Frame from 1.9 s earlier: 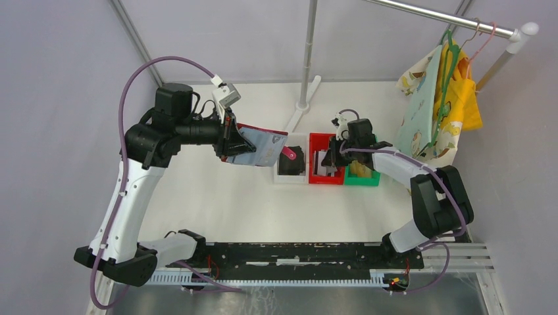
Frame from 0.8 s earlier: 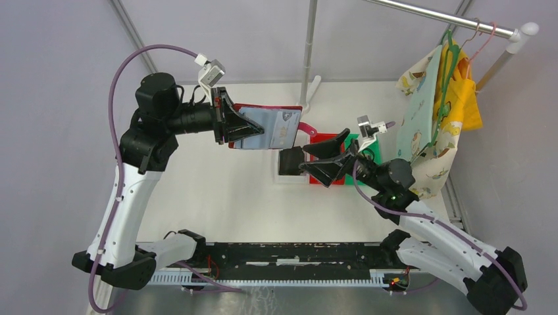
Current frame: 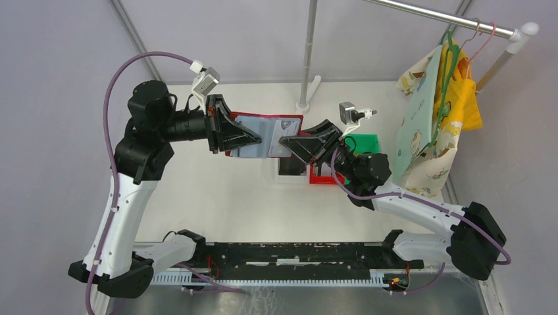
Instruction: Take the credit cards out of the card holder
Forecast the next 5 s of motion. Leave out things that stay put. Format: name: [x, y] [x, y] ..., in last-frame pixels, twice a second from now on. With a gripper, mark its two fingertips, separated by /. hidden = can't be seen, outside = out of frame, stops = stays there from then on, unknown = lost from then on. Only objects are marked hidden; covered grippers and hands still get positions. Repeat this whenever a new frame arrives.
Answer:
red card holder with blue sleeves: [265, 136] [258, 156] [251, 177] [247, 183] [245, 183] [248, 179] [250, 176] [253, 172] [256, 175] [259, 173] [260, 151]
light printed credit card: [286, 137] [276, 154] [266, 171] [262, 176] [261, 176] [258, 172] [256, 167] [254, 163] [254, 167] [254, 168] [257, 149]
robot's left gripper: [261, 136]/[261, 138] [252, 134]/[259, 158] [257, 156]/[258, 169] [256, 173]/[256, 174] [256, 175]/[256, 175] [262, 153]/[262, 153] [262, 153]/[262, 153] [259, 158]/[259, 164] [256, 171]/[256, 171] [258, 159]/[259, 159] [258, 136]/[258, 136]
robot's right gripper: [281, 138]/[279, 134] [273, 151]/[273, 151] [263, 176]/[263, 176] [259, 179]/[259, 179] [256, 182]/[257, 173] [281, 177]/[282, 161] [277, 159]/[277, 156] [263, 160]/[263, 160] [265, 172]/[265, 172] [271, 155]/[276, 143] [270, 159]/[274, 152]

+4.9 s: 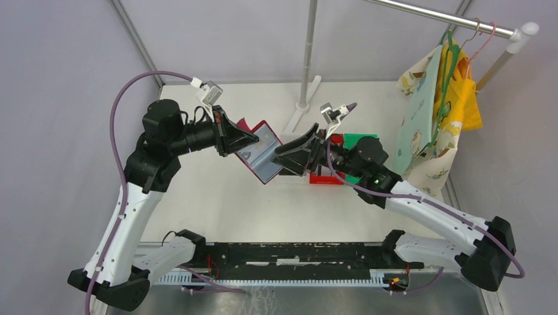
red card holder with blue sleeves: [260, 151] [262, 151] [263, 150] [265, 150] [269, 150] [269, 150] [268, 149] [265, 141] [258, 133] [259, 137] [259, 140]
light printed credit card: [257, 149] [259, 149] [260, 149] [263, 149] [268, 151] [270, 153] [273, 156] [288, 157] [312, 150] [330, 160] [329, 162]
robot's left gripper: [258, 137]/[258, 137] [261, 136]/[261, 136] [262, 133]/[262, 134] [264, 137]/[265, 137] [265, 134]/[265, 134] [264, 134]/[264, 134] [262, 131]/[262, 131] [257, 125]/[257, 125] [253, 120]/[253, 120] [254, 124]/[254, 124] [254, 126]/[254, 126]
robot's right gripper: [272, 157]/[275, 149] [268, 152]/[268, 146] [266, 148]/[265, 146] [269, 152]/[269, 152] [277, 155]/[277, 155] [274, 160]/[273, 158] [279, 163]/[279, 163] [293, 159]/[293, 159] [318, 155]/[318, 155] [333, 164]/[333, 164] [327, 161]/[327, 161]

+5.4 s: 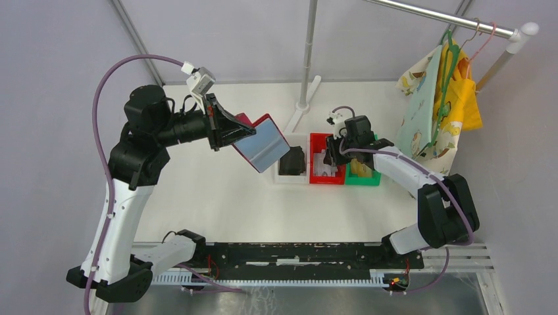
red card holder with blue sleeves: [260, 142] [263, 149] [266, 157] [267, 156] [268, 155] [268, 155] [268, 155] [267, 154] stops
robot's left gripper: [256, 129]/[256, 129] [259, 135]/[259, 135] [260, 142]/[260, 142] stops
robot's right gripper: [325, 161]/[330, 159] [316, 140]/[330, 122] [296, 174]/[299, 149] [293, 170]/[296, 148] [293, 169]/[295, 148] [296, 180]/[297, 158] [295, 173]/[295, 157] [294, 167]/[294, 157] [293, 162]/[293, 152] [292, 163]/[292, 150] [282, 167]/[282, 166]

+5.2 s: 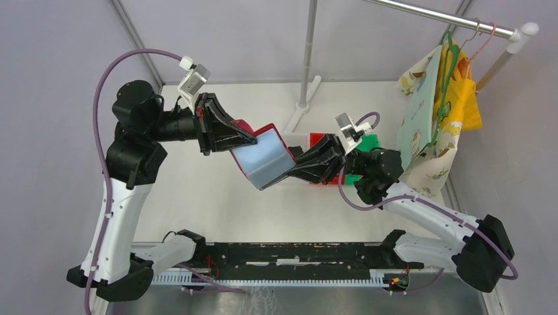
red card holder with blue sleeves: [262, 155] [263, 157] [263, 157] [265, 159] [266, 159] [268, 153] [270, 147] stops
silver card with magnetic stripe: [273, 176] [272, 175] [271, 173] [274, 174] [275, 174] [276, 168] [278, 163] stops
robot's left gripper: [258, 138]/[258, 138] [258, 140]/[258, 140] [258, 141]/[258, 141] [258, 139]/[258, 148] [255, 153]/[255, 159] [256, 150]/[256, 150] [255, 141]/[255, 141] [255, 142]/[255, 142] stops
robot's right gripper: [284, 170]/[283, 166] [284, 175]/[280, 158] [272, 167]/[269, 150] [263, 156]/[263, 156] [262, 153]/[262, 153] [266, 163]/[265, 152] [291, 185]/[290, 173] [289, 173]/[289, 162] [289, 166]/[288, 158] [287, 171]/[286, 157] [289, 175]/[288, 165]

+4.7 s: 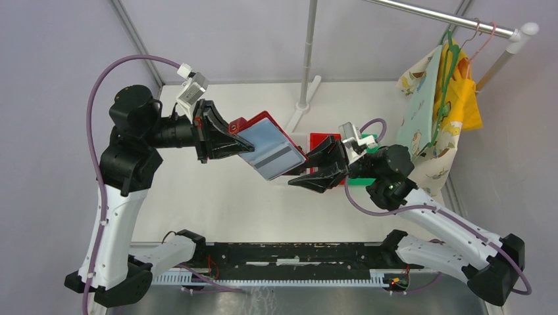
red card holder with blue sleeves: [269, 145] [269, 146] [268, 144] [267, 149] [266, 153] [266, 158] [267, 160] [269, 160] [276, 157] [265, 147] [261, 149]
silver card with magnetic stripe: [279, 161] [278, 161] [277, 159] [275, 165] [273, 171] [271, 175] hidden [288, 258] stops
black credit card: hidden hidden hidden hidden hidden hidden [275, 177] [278, 176] [284, 175] [267, 167] [259, 168]
robot's left gripper: [255, 145]/[255, 145] [254, 146]/[254, 146] [253, 147]/[253, 147] [255, 148]/[255, 148] [256, 153]/[256, 153] [255, 157]/[255, 157] [255, 159]/[255, 159] [249, 136]/[255, 151] [253, 151]/[259, 167] [259, 161]/[262, 171] [258, 167]/[258, 167]
robot's right gripper: [289, 180]/[287, 165] [286, 168]/[285, 162] [286, 162]/[285, 154] [280, 166]/[279, 142] [271, 160]/[270, 139] [270, 162]/[266, 144] [264, 154]/[264, 154] [270, 157]/[270, 157] [280, 150]/[280, 150] [270, 139]/[270, 139] [262, 143]/[263, 134]

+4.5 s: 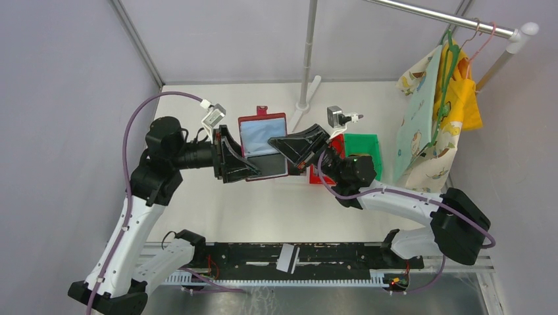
red card holder with blue sleeves: [264, 146] [261, 149] [258, 159] [255, 165] [258, 161] [266, 152] [267, 147] [261, 144] [266, 165] stops
black credit card: [266, 166] [259, 168] [253, 178] [250, 184] [249, 176] [250, 162] [252, 158] [249, 152] [249, 168] stops
robot's left gripper: [260, 161]/[262, 171] [258, 167]/[258, 167] [253, 179]/[253, 179] [249, 185]/[249, 185] [252, 171]/[253, 184] [257, 163]/[258, 171] [257, 164]/[257, 164] [249, 155]/[249, 156] [250, 172]/[250, 172] stops
robot's right gripper: [269, 138]/[269, 138] [262, 144]/[263, 135] [267, 161]/[265, 149] [264, 161]/[262, 155] [266, 153]/[266, 153] [283, 145]/[283, 145] [284, 148]/[283, 144] [321, 143]/[324, 131] [281, 174]/[279, 165] [266, 182]/[264, 176] [259, 175]/[257, 171]

